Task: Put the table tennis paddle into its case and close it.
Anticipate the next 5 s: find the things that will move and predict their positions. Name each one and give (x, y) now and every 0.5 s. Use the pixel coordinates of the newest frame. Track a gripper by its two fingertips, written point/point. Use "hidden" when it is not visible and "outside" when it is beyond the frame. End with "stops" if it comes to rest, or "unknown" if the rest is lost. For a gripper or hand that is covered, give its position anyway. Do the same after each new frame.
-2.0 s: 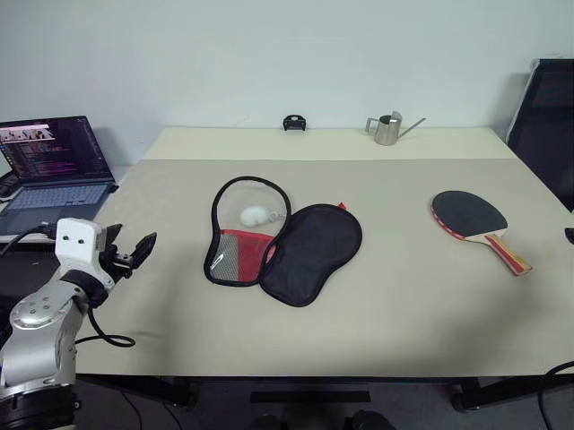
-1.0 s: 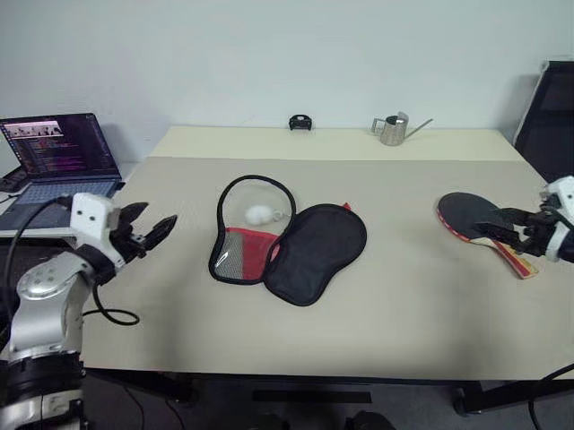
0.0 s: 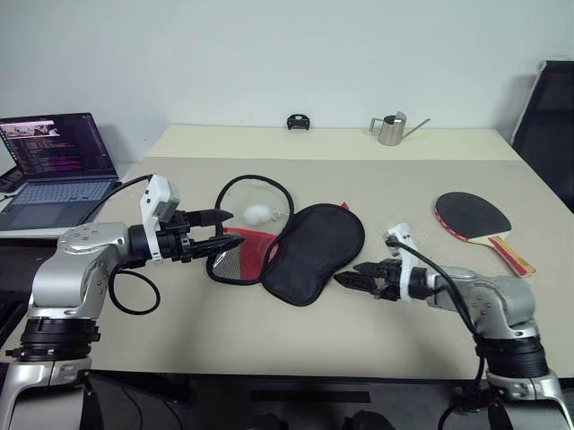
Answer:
red and black paddle case: (283, 242) (276, 242) (280, 241) (288, 245) (308, 244) (325, 240) (338, 234) (347, 229) stops
white zipper charm: (257, 215) (250, 216) (254, 215) (255, 218) (266, 215) (281, 214) (294, 211) (303, 209) stops
left gripper: (233, 215)/(245, 238) (237, 217)/(248, 241) (238, 216)/(249, 240) (239, 218)/(250, 242) (247, 225)/(257, 249) (265, 223)/(274, 248) (274, 223)/(282, 248) (280, 223)/(288, 249) (288, 223)/(296, 249) (300, 216)/(309, 244) (306, 211)/(315, 240)
right gripper: (353, 267)/(334, 276) (328, 271)/(310, 278) (299, 277)/(293, 280) (322, 279)/(318, 281) (349, 273)/(346, 276) (370, 266)/(367, 269) (387, 259)/(384, 262) (405, 247)/(395, 252) (429, 230)/(406, 239) (474, 218)/(446, 226) (510, 226)/(480, 235)

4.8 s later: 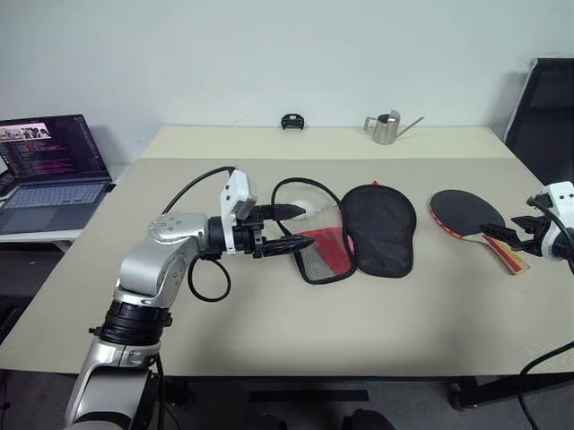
table tennis paddle: (474, 223) (474, 223) (472, 223) (463, 224) (458, 225) (454, 224) (460, 202) (415, 208) (370, 213) (374, 216) (379, 214)
left gripper: (306, 211)/(315, 240) (305, 211)/(314, 240) (305, 211)/(314, 240) (306, 211)/(315, 241) (306, 211)/(315, 241) (299, 213)/(309, 241) (279, 211)/(291, 237) (276, 212)/(288, 238) stops
right gripper: (511, 219)/(480, 228) (509, 236)/(481, 245) (501, 247)/(475, 257) (484, 248)/(457, 259) (475, 242)/(451, 250) (469, 243)/(458, 247) (469, 224)/(459, 228) (423, 229)/(414, 233) (378, 235)/(369, 239) (381, 239)/(372, 244) (385, 239)/(376, 244)

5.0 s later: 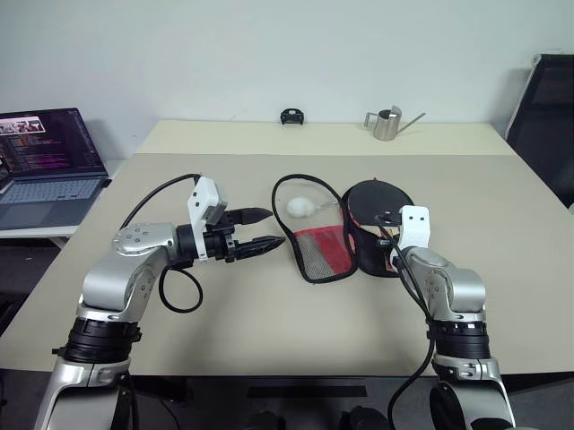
red and black paddle case: (344, 228) (344, 228) (342, 228) (344, 228) (348, 227) (355, 223) (366, 225) (376, 226) (378, 227) (375, 225) (371, 225)
left gripper: (273, 213)/(285, 239) (274, 214)/(287, 239) (247, 213)/(265, 232) (258, 215)/(276, 234) (279, 219)/(295, 238) (308, 211)/(324, 230) (311, 200)/(326, 221) (315, 190)/(328, 212) (300, 192)/(310, 217) (294, 193)/(306, 217) (294, 193)/(305, 217)
right gripper: (385, 239)/(376, 244) (391, 233)/(368, 238) (392, 216)/(361, 224) (400, 204)/(372, 220) (409, 194)/(386, 218) (422, 185)/(401, 214) (428, 200)/(404, 221) (435, 215)/(407, 228) (431, 228)/(400, 235) (416, 228)/(388, 235) (395, 231)/(382, 236)

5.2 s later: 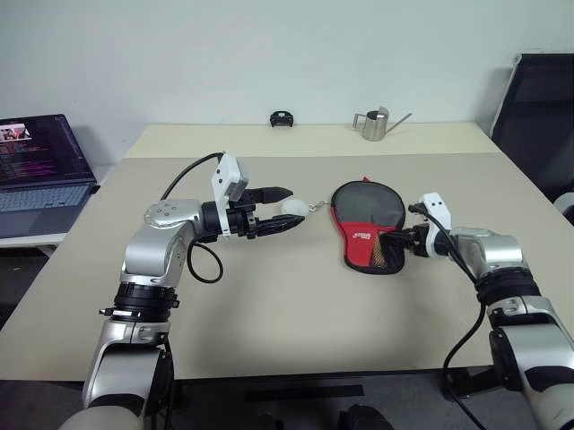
table tennis paddle: (370, 218) (370, 218) (357, 233) (353, 255) (350, 278) (351, 286) stops
red and black paddle case: (370, 226) (370, 224) (357, 241) (354, 266) (350, 291) (351, 299) stops
white zipper charm: (295, 209) (296, 209) (294, 210) (298, 217) (302, 223) stops
left gripper: (293, 193)/(305, 218) (284, 202)/(295, 226) (272, 254)/(277, 282) (276, 268)/(279, 298) (280, 282)/(281, 315) (281, 285)/(282, 318) (283, 285)/(283, 317) (287, 260)/(293, 288) (273, 226)/(288, 247) (278, 207)/(300, 225) (294, 206)/(317, 223)
right gripper: (387, 232)/(379, 236) (384, 235)/(379, 237) (369, 254)/(365, 256) (369, 278)/(365, 281) (370, 302)/(366, 305) (371, 311)/(365, 314) (405, 312)/(394, 316) (370, 263)/(352, 283) (354, 265)/(336, 286) (343, 264)/(324, 286) (337, 263)/(317, 285)

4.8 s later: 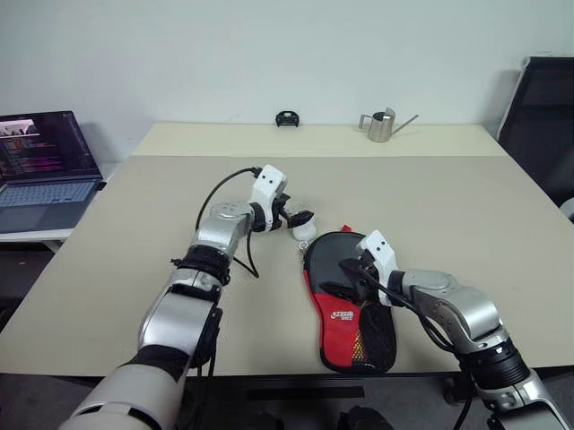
white zipper charm: (303, 227) (304, 224) (301, 223) (297, 223) (302, 218) (311, 216) (319, 213) (329, 215) (339, 223) (345, 226) (344, 226)
white VR controller: hidden hidden hidden hidden hidden hidden hidden (15, 197) (31, 214) (32, 222) hidden
left gripper: (291, 197)/(314, 214) (300, 219)/(321, 237) (295, 221)/(314, 235) (290, 222)/(307, 232) (294, 219)/(308, 226) (305, 217)/(317, 223) (316, 215)/(326, 220) (325, 218)/(334, 224) (334, 227)/(343, 233) (331, 225)/(345, 242) (316, 214)/(331, 236)
right gripper: (339, 262)/(319, 285) (334, 263)/(313, 285) (338, 261)/(316, 281) (343, 259)/(320, 277) (345, 259)/(320, 276) (345, 262)/(320, 278) (344, 266)/(320, 280) (349, 272)/(324, 287) (352, 278)/(327, 292) (356, 281)/(331, 295) (364, 279)/(339, 295)

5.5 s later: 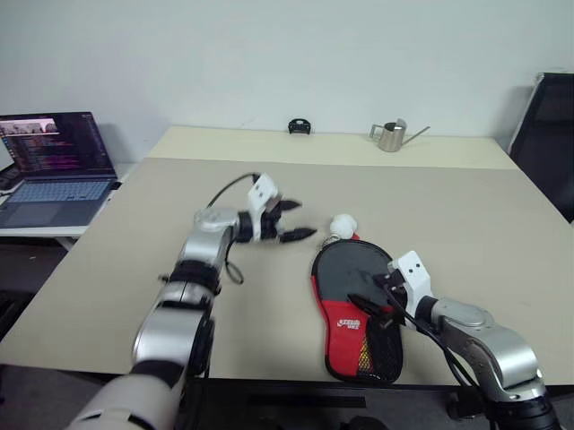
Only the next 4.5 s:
white zipper charm: (343, 227) (345, 224) (347, 224) (344, 224) (341, 225) (338, 223) (337, 221) (347, 210) (381, 212) (417, 236)
left gripper: (301, 204)/(317, 231) (326, 237)/(338, 267) (353, 250)/(364, 284) (352, 259)/(363, 293) (350, 263)/(361, 296) (348, 263)/(359, 297) (349, 263)/(360, 297) (351, 264)/(363, 297) (353, 265)/(365, 297) (358, 265)/(370, 298)
right gripper: (372, 277)/(348, 296) (391, 261)/(368, 281) (411, 241)/(387, 261) (389, 223)/(363, 237) (362, 210)/(336, 219) (345, 218)/(323, 227) (338, 223)/(327, 226) (347, 212)/(339, 215) (377, 215)/(368, 218) (413, 240)/(406, 243)

